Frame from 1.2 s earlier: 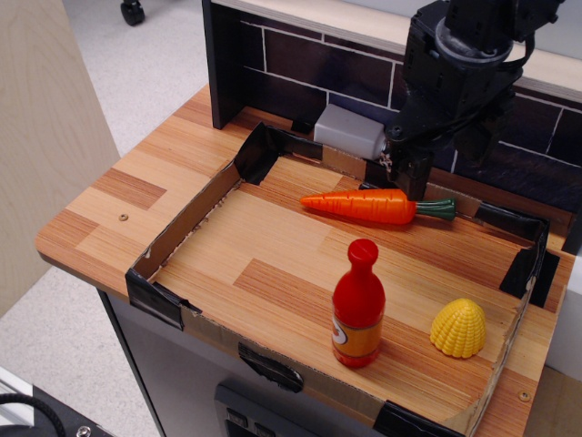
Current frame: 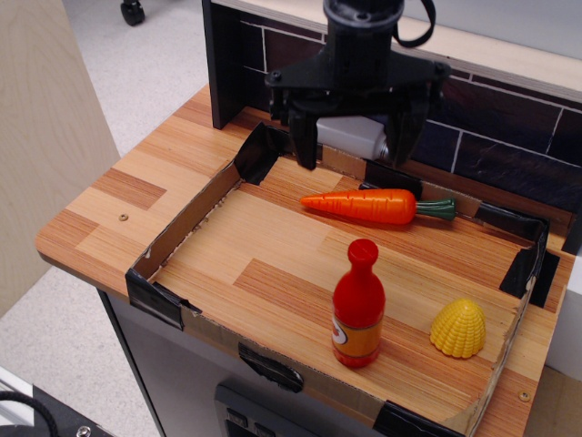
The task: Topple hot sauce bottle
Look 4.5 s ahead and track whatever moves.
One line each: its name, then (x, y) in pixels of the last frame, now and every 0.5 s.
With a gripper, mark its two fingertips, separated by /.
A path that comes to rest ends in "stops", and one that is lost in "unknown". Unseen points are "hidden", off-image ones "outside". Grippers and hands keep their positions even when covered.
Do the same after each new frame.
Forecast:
red hot sauce bottle: (358, 310) (358, 310) (358, 310) (356, 312) (360, 313) (365, 314) (361, 313) (348, 309) (338, 310) (340, 311)
black robot gripper: (307, 168)/(398, 165) (320, 225)/(422, 232) (325, 251)/(412, 259) (336, 265)/(388, 271) (337, 256)/(376, 254) (328, 245)/(362, 237) (301, 253)/(330, 243) (282, 259)/(313, 251) (268, 254)/(318, 244) (268, 230)/(339, 214)

